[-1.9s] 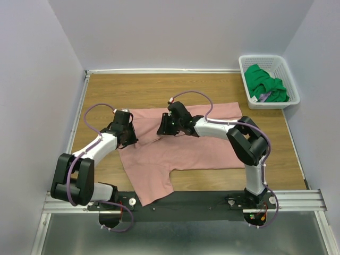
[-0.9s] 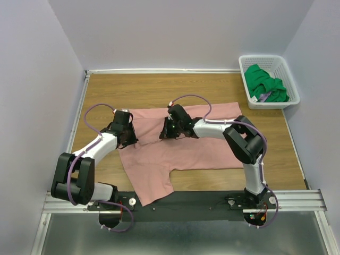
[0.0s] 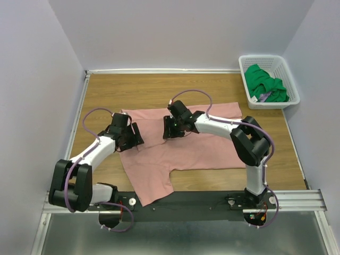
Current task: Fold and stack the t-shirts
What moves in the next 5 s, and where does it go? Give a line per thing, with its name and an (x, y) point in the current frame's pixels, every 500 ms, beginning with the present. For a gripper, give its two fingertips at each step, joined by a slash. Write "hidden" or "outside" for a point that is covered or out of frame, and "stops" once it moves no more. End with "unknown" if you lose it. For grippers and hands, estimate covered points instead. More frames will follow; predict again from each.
pink t-shirt: (177, 146) (177, 146) (176, 145) (175, 138) (174, 135) stops
robot's left gripper: (132, 146)/(143, 141) (130, 113)/(138, 109) (122, 118)/(126, 115) (120, 108)/(123, 106) (106, 103)/(117, 96) (106, 143)/(117, 134) (115, 149)/(126, 143) (118, 152)/(125, 147) (123, 151)/(124, 150) (124, 148)/(124, 148) (125, 144)/(125, 144)
robot's right gripper: (164, 137)/(171, 136) (216, 100)/(222, 103) (227, 108)/(231, 111) (226, 102)/(230, 105) (226, 95)/(234, 99) (230, 122)/(241, 127) (231, 137)/(242, 142) (232, 138)/(244, 143) (232, 137)/(244, 142) (238, 142)/(251, 148) (241, 149)/(249, 155)

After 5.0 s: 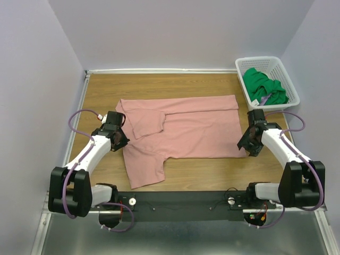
pink t-shirt: (174, 135) (174, 135) (174, 135) (173, 133) (173, 128) (173, 125) (173, 123) stops
robot's left gripper: (125, 144)/(125, 144) (126, 144)/(126, 144) (124, 143)/(124, 143) (121, 141)/(121, 141) (121, 135)/(121, 135) (119, 132)/(119, 132) (119, 129)/(119, 129) (119, 128)/(119, 128) (118, 125)/(120, 124) (105, 124)/(119, 115) (121, 148)/(134, 142)
robot's right gripper: (241, 149)/(249, 155) (241, 154)/(248, 160) (243, 157)/(244, 158) (245, 148)/(245, 148) (243, 135)/(243, 135) (241, 126)/(241, 126) (240, 123)/(240, 123) (238, 124)/(238, 124) (238, 123)/(238, 123) (219, 110)/(230, 115) (169, 144)/(178, 146)

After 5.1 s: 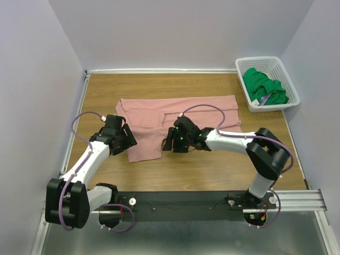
robot's left gripper: (123, 149)/(135, 144) (127, 154)/(137, 149) (135, 155)/(136, 155) (135, 141)/(135, 141) (136, 114)/(136, 114) (134, 105)/(134, 105) (135, 102)/(137, 102) (122, 103)/(135, 97) (113, 138)/(122, 131) (116, 137)/(117, 137) (105, 143)/(113, 133)
robot's right gripper: (164, 148)/(173, 150) (156, 151)/(164, 153) (157, 152)/(159, 153) (155, 145)/(155, 145) (161, 114)/(161, 114) (159, 114)/(159, 114) (162, 111)/(163, 111) (170, 108)/(180, 109) (218, 120)/(226, 124) (232, 129)/(237, 133) (232, 131)/(239, 137)

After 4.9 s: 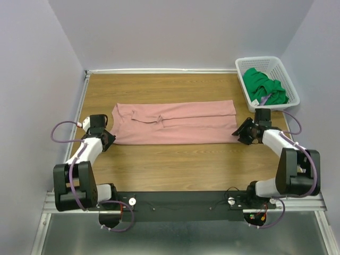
robot's left gripper: (110, 143)/(112, 140) (113, 128)/(123, 119) (127, 132)/(133, 128) (127, 134)/(133, 129) (127, 106)/(130, 104) (136, 112)/(136, 111) (134, 116)/(134, 116) (125, 111)/(132, 105) (120, 121)/(130, 114) (123, 137)/(131, 131) (125, 110)/(134, 106)
robot's right gripper: (233, 134)/(238, 139) (189, 117)/(202, 116) (151, 117)/(162, 107) (149, 120)/(160, 110) (153, 99)/(157, 98) (150, 107)/(150, 107) (160, 119)/(160, 119) (167, 113)/(171, 113) (195, 129)/(204, 128) (204, 138)/(214, 136) (190, 159)/(200, 156)

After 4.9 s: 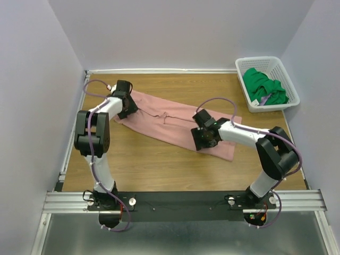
pink t-shirt: (177, 125) (172, 136) (168, 143) (168, 143) (168, 141) (163, 136) (162, 135) (162, 134) (172, 134) (175, 134) (175, 134)
robot's left gripper: (125, 116)/(134, 111) (124, 96)/(136, 91) (120, 92)/(135, 84) (139, 116)/(153, 110) (144, 111)/(157, 107) (149, 97)/(162, 94) (147, 98)/(160, 95) (146, 98)/(158, 95) (158, 98)/(168, 95) (159, 94)/(173, 90) (144, 77)/(159, 71)
robot's right gripper: (198, 149)/(207, 147) (156, 180)/(165, 173) (173, 168)/(187, 158) (182, 170)/(195, 160) (178, 174)/(192, 166) (162, 173)/(176, 166) (161, 172)/(176, 165) (160, 169)/(176, 163) (173, 169)/(189, 163) (176, 167)/(192, 161) (187, 154)/(202, 152)

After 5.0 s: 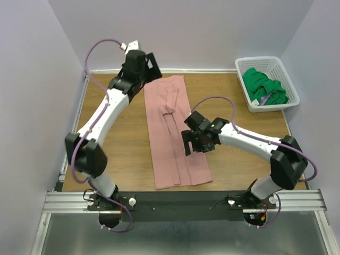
pink t-shirt: (175, 134) (175, 134) (175, 134) (175, 134) (175, 134) (174, 132) (173, 128) (172, 124) (170, 117) (169, 113) (169, 112)
robot's left gripper: (144, 77)/(159, 71) (142, 147)/(157, 145) (148, 169)/(162, 168) (149, 173)/(162, 172) (150, 176)/(162, 175) (152, 181)/(160, 181) (159, 185)/(159, 185) (159, 177)/(159, 177) (151, 137)/(151, 137) (146, 125)/(146, 125) (147, 125)/(147, 125)
robot's right gripper: (187, 154)/(202, 152) (206, 166)/(214, 166) (208, 174)/(212, 174) (209, 179)/(214, 179) (209, 180)/(209, 180) (208, 180)/(208, 180) (206, 178)/(206, 178) (200, 167)/(200, 167) (193, 132)/(193, 132) (195, 122)/(195, 122) (195, 121)/(195, 121)

